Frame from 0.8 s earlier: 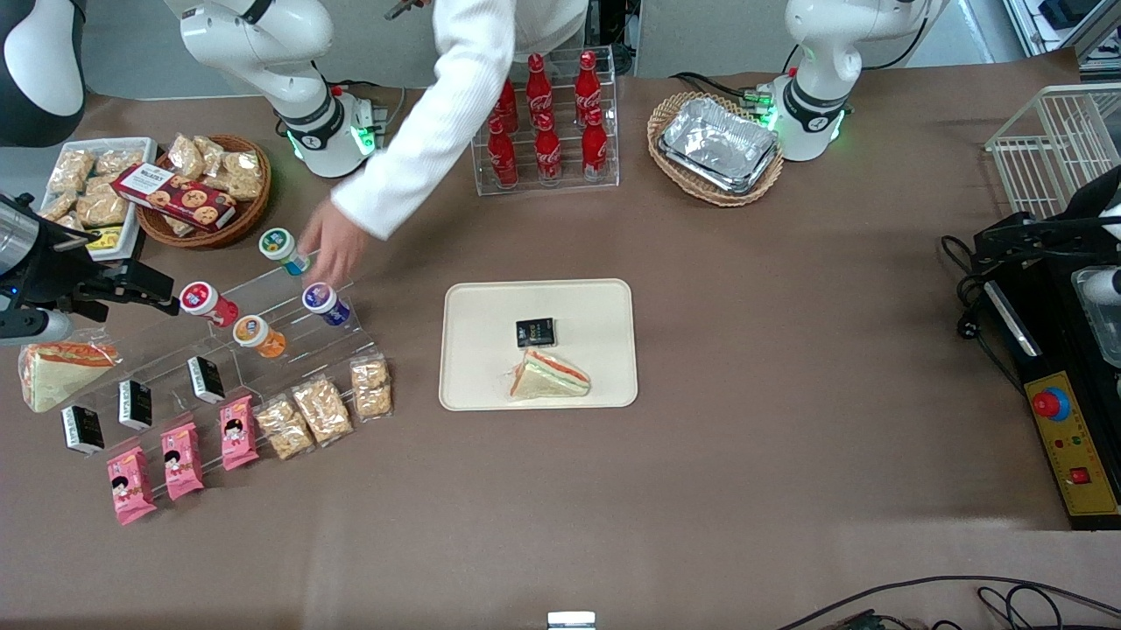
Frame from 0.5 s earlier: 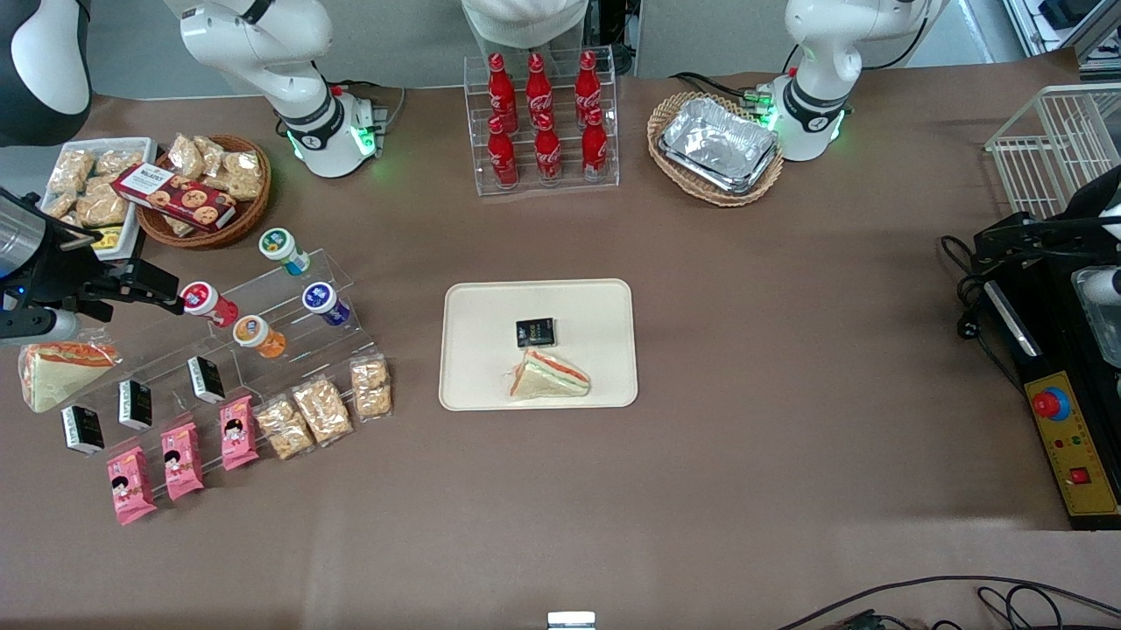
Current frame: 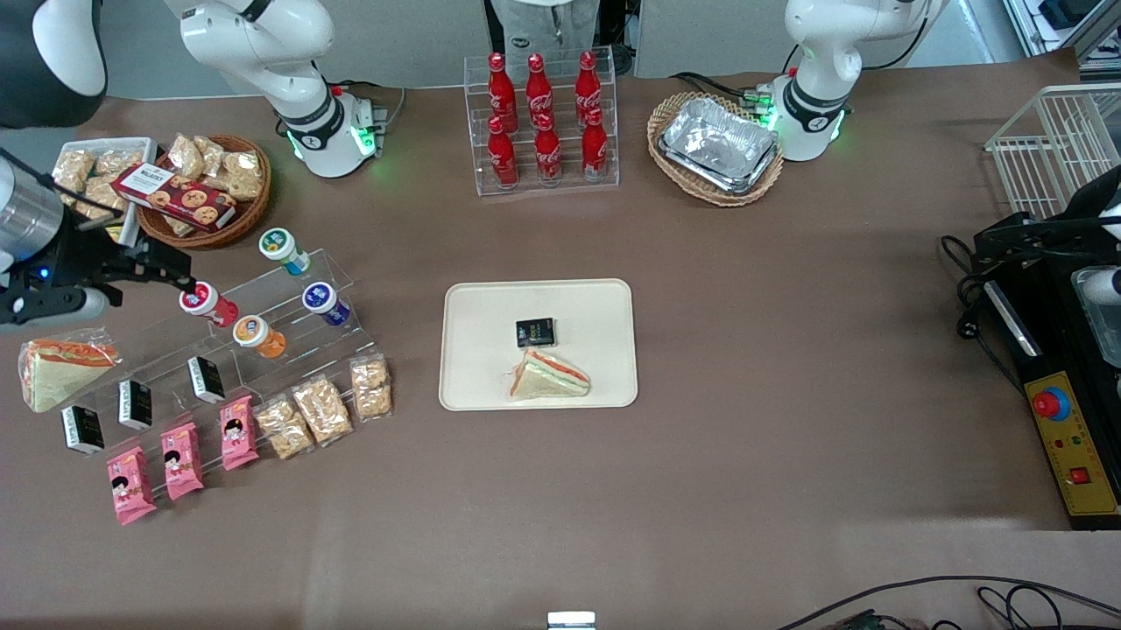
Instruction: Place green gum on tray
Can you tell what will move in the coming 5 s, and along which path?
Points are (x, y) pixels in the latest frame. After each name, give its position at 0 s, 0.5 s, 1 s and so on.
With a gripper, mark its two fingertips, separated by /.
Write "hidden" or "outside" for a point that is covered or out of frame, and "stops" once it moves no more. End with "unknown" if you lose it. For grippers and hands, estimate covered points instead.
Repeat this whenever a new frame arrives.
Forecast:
green gum bottle: (284, 250) (284, 250) (284, 250) (284, 250) (284, 250) (280, 253) (273, 254) (238, 244) (224, 235) (290, 239) (403, 255)
gripper: (128, 299)/(195, 288) (146, 242)/(209, 228) (183, 226)/(240, 212) (223, 246)/(274, 234) (248, 254)/(295, 243) (255, 253)/(298, 243) (264, 253)/(293, 247) (223, 243)/(257, 237) (164, 229)/(203, 222) (273, 229)/(312, 227) (394, 245)/(430, 248)

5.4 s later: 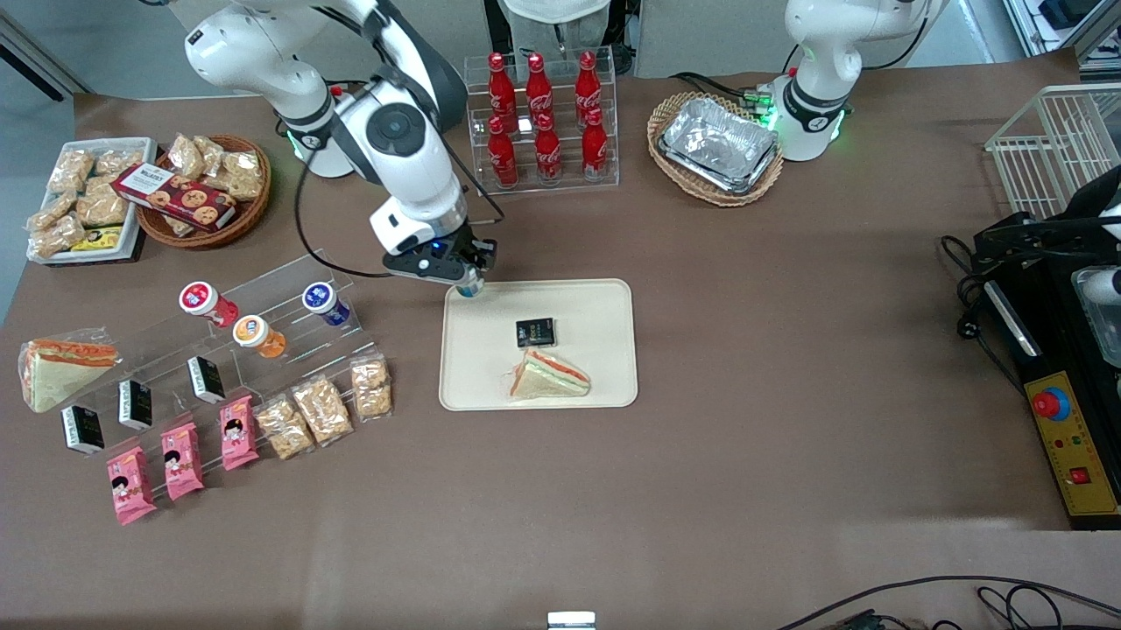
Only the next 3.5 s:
green gum bottle: (468, 278) (469, 288) (471, 299) stops
gripper: (452, 269)/(481, 274) (460, 287)/(487, 292) (462, 298)/(487, 303) (453, 296)/(494, 305) (443, 286)/(487, 297) (412, 228)/(469, 238) (285, 267)/(350, 267) (134, 306)/(200, 296)

